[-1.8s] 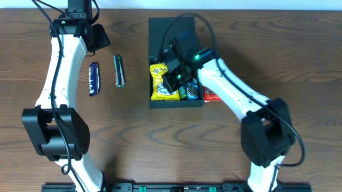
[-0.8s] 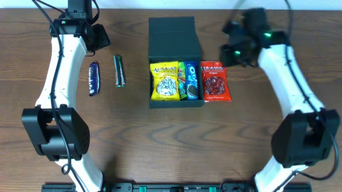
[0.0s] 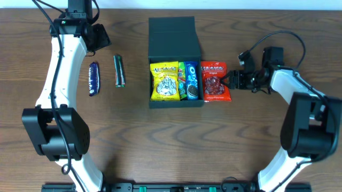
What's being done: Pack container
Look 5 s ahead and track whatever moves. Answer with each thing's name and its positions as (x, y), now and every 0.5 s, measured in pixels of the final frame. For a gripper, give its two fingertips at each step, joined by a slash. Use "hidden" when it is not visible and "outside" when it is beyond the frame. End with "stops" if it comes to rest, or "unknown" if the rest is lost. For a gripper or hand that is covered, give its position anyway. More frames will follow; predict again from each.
red candy bag: (215, 81) (215, 81) (201, 67) (188, 53) (167, 74) (163, 80) stops
right gripper: (221, 78)/(221, 82) (214, 78)/(215, 81) (203, 63)/(204, 66) (192, 48)/(193, 51) (169, 67)/(171, 70) (157, 69)/(161, 74) (156, 73)/(159, 78) (158, 78)/(160, 81) (157, 82)/(158, 84) (157, 85)/(158, 88) (159, 91)/(160, 93)

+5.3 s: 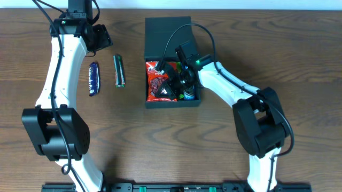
green and red snack bar: (119, 71) (119, 71) (119, 71) (119, 71) (119, 71) (118, 71) (152, 61) (180, 78) (187, 81) (181, 81) (180, 81)
left gripper: (112, 44)/(91, 49) (112, 44)/(91, 49) (113, 50)/(93, 54) (121, 59)/(102, 63) (127, 67)/(110, 70) (122, 68)/(114, 69) (156, 58)/(149, 58) (184, 74)/(176, 73) (176, 65)/(161, 63) (121, 61)/(101, 61) (105, 75)/(86, 76)
right gripper: (156, 94)/(158, 96) (153, 87)/(155, 90) (181, 49)/(182, 51) (184, 50)/(185, 52) (191, 51)/(192, 52) (215, 47)/(216, 49) (242, 46)/(242, 49) (240, 48)/(240, 50) stops

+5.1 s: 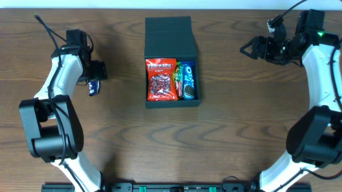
blue Dairy Milk chocolate bar: (94, 79) (94, 79) (94, 79) (96, 79) hidden (177, 74) (186, 81) stops
left gripper: (104, 78)/(85, 79) (104, 84)/(86, 85) (102, 87)/(89, 88) (106, 85)/(99, 86) (136, 66)/(129, 66) (185, 79)/(176, 77) (179, 62)/(170, 62) (152, 42)/(147, 44) (134, 43)/(131, 45) (141, 46)/(139, 48) (145, 46)/(143, 48)
right gripper: (239, 49)/(240, 51) (239, 49)/(240, 51) (239, 49)/(240, 51) (241, 49)/(242, 51) (249, 50)/(250, 52) (249, 50)/(249, 52) (249, 50)/(249, 52) (237, 47)/(237, 50) (209, 45)/(209, 47) (197, 50)/(197, 53) (196, 50)/(197, 52)

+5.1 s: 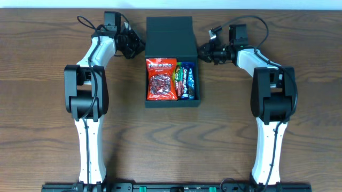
dark green box with hinged lid: (172, 62) (172, 55) (173, 52) (173, 60) (173, 81) stops
left gripper: (146, 46)/(144, 49) (146, 33)/(144, 36) (146, 27)/(144, 31) (145, 32)/(142, 35) (143, 35)/(141, 37) (151, 49)/(148, 51) (148, 76)/(139, 77) (144, 105)/(126, 104) (139, 135)/(113, 132) (125, 131)/(99, 130) (110, 118)/(85, 119)
right gripper: (196, 50)/(197, 52) (199, 38)/(199, 43) (203, 29)/(203, 36) (207, 30)/(208, 36) (212, 41)/(213, 43) (231, 46)/(232, 49) (230, 74)/(237, 74) (223, 108)/(238, 106) (217, 142)/(239, 137) (216, 148)/(239, 143) (216, 148)/(239, 143)

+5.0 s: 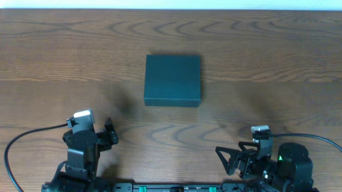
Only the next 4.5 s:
left gripper: (110, 118)/(85, 119) (95, 122)/(70, 131) (99, 125)/(76, 133) (101, 125)/(77, 133) (102, 125)/(78, 132) stops
right gripper: (216, 148)/(239, 143) (216, 148)/(239, 143) (216, 148)/(239, 143) (218, 143)/(243, 139) (221, 138)/(247, 134) (223, 134)/(251, 130) (221, 132)/(249, 129) (219, 130)/(246, 127) stops

